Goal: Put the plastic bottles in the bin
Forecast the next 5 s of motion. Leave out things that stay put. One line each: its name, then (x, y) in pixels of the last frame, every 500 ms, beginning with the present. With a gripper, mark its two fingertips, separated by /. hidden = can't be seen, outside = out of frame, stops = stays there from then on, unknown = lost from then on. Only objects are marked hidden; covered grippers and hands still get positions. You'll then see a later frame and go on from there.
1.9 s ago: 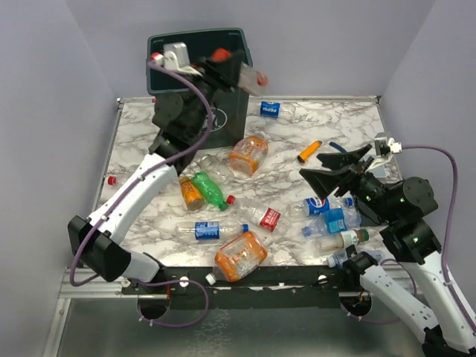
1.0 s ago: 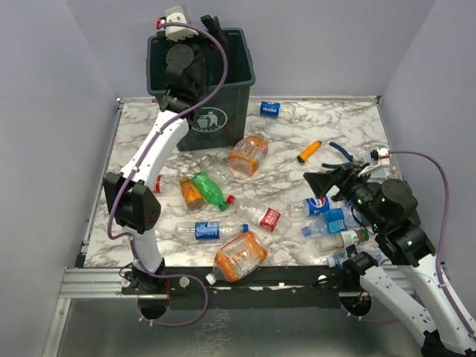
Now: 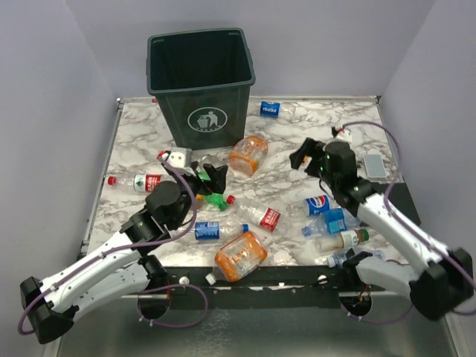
Pepsi bottle with blue cap: (270, 110) (270, 110) (270, 110) (269, 112) (269, 114) (277, 110) (292, 102) (304, 102) (306, 136) (304, 142) (301, 146)
robot's left gripper: (199, 162)/(226, 165) (200, 176)/(224, 183) (202, 178)/(227, 186) (203, 178)/(228, 186) (203, 178)/(227, 187) (203, 178)/(228, 187) (198, 176)/(223, 183) (209, 146)/(232, 143) (278, 104)/(297, 111) (294, 93)/(301, 99) (294, 95)/(297, 97)
robot's right gripper: (292, 154)/(315, 161) (283, 105)/(305, 106) (281, 88)/(298, 91) (272, 105)/(288, 106) (266, 123)/(281, 123) (267, 129)/(282, 129) (280, 132)/(293, 133) (304, 129)/(317, 127) (305, 172)/(311, 162) (302, 178)/(307, 166) (300, 180)/(306, 166)

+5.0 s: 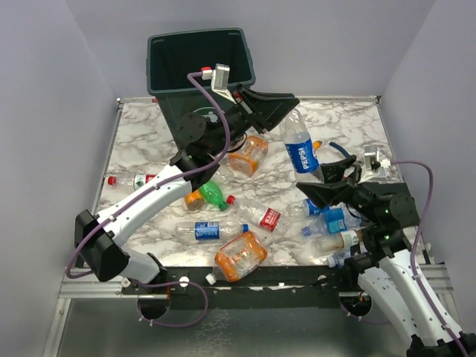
Pepsi bottle with blue cap: (300, 146) (278, 117) (205, 42) (198, 44) (215, 69) hidden hidden hidden hidden hidden hidden
wide bottle with orange label: (249, 153) (249, 153) (249, 153) (249, 153) (249, 153) (249, 153) (249, 153) (249, 153) (251, 153) (259, 150) (267, 147)
robot's left gripper: (294, 95)/(297, 98) (275, 72)/(281, 76) outside (169, 14)/(178, 11) (188, 20)/(208, 16) (185, 16)/(221, 12) (195, 117)/(224, 117) (189, 170)/(215, 171) (182, 171)/(208, 171) stops
robot's right gripper: (299, 180)/(306, 165) (310, 171)/(324, 151) (314, 172)/(330, 163) (311, 176)/(325, 171) (311, 175)/(326, 171) (309, 170)/(325, 168) (292, 167)/(309, 173) (267, 157)/(278, 170) (259, 152)/(269, 167) (251, 157)/(257, 166) (267, 162)/(273, 169)

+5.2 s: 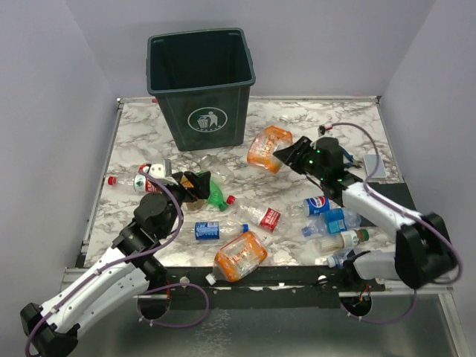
wide bottle with orange label: (270, 147) (273, 156) (277, 166) (279, 173) (277, 174) (275, 177) (277, 178) (279, 176) (275, 144) hidden hidden
robot's left gripper: (183, 172)/(209, 171) (236, 139)/(259, 144) (266, 126)/(284, 132) (278, 136)/(287, 139) (281, 138)/(286, 140) (282, 143)/(285, 147) (282, 141)/(288, 149) (288, 143)/(292, 147) (281, 108)/(286, 112) (179, 7)/(189, 4) (154, 21)/(163, 18)
robot's right gripper: (276, 154)/(282, 158) (290, 174)/(297, 169) (289, 181)/(295, 175) (288, 181)/(294, 175) (285, 183)/(293, 175) (279, 184)/(291, 170) (280, 182)/(282, 176) (278, 184)/(281, 178) (283, 180)/(293, 162) (306, 184)/(318, 166) (305, 186)/(317, 175)

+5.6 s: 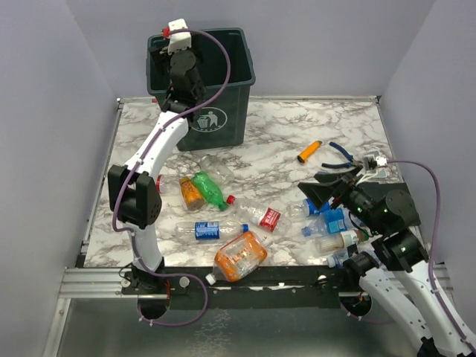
Pepsi bottle with blue cap: (318, 206) (318, 206) (318, 206) (318, 206) (318, 205) (317, 204) (315, 199) (314, 197) (312, 195) (308, 182) (293, 162)
robot's left gripper: (154, 51)/(181, 42) (186, 34)/(222, 28) (244, 137)/(271, 153) (246, 169)/(267, 188) (237, 177)/(259, 193) (237, 175)/(260, 191) (237, 176)/(259, 191) (236, 176)/(259, 191) (237, 176)/(259, 192) (235, 175)/(258, 190) (227, 152)/(254, 163)
robot's right gripper: (300, 181)/(315, 174) (307, 160)/(328, 158) (305, 172)/(327, 183) (310, 191)/(325, 211) (317, 195)/(329, 217) (320, 187)/(332, 209) (317, 193)/(329, 215) (315, 185)/(327, 207) (312, 182)/(322, 202) (312, 178)/(318, 186) (280, 163)/(287, 158)

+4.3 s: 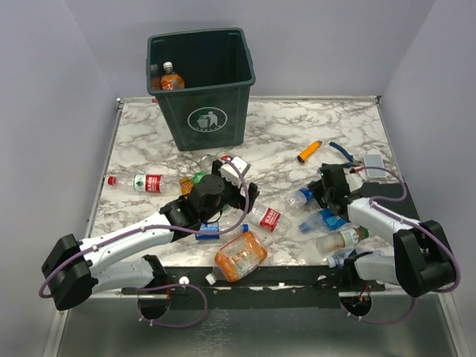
Pepsi bottle with blue cap: (311, 193) (303, 159) (276, 168) (276, 172) (275, 172) (276, 172) (266, 118) (257, 71) hidden hidden hidden
robot's left gripper: (236, 176)/(259, 191) (225, 166)/(251, 178) (238, 121)/(264, 130) (265, 130)/(280, 134) (273, 134)/(279, 136) (274, 137)/(279, 140) (270, 127)/(275, 129) (210, 5)/(221, 5) (215, 18)/(225, 17) (220, 41)/(228, 40) (193, 58)/(209, 56)
robot's right gripper: (312, 186)/(317, 194) (297, 157)/(305, 157) (271, 173)/(278, 164) (271, 177)/(278, 168) (270, 176)/(277, 167) (271, 176)/(277, 167) (268, 177)/(284, 158) (296, 175)/(313, 155) (298, 179)/(317, 169) stops

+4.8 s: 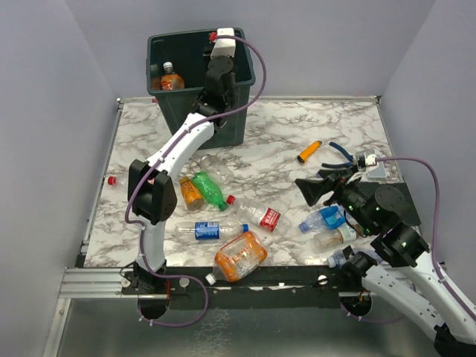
clear bottle with red cap and label: (260, 214) (260, 214) (260, 214) (260, 214) (260, 214) (262, 212) (265, 210) (263, 190) (271, 178) (273, 173) (273, 171)
robot's left gripper: (208, 55)/(216, 54) (187, 50)/(216, 44) (233, 45)/(270, 51) (216, 154)/(242, 167) (193, 162)/(221, 167) (196, 163)/(224, 168) (199, 164)/(226, 169) (198, 164)/(225, 167) (222, 124)/(248, 129) (276, 121)/(292, 133) (284, 131)/(289, 135)
robot's right gripper: (297, 178)/(318, 170) (297, 176)/(319, 169) (299, 162)/(325, 159) (268, 198)/(287, 190) (256, 214)/(274, 204) (257, 217)/(276, 206) (258, 221)/(275, 210) (262, 199)/(272, 193) (267, 183)/(274, 175) stops

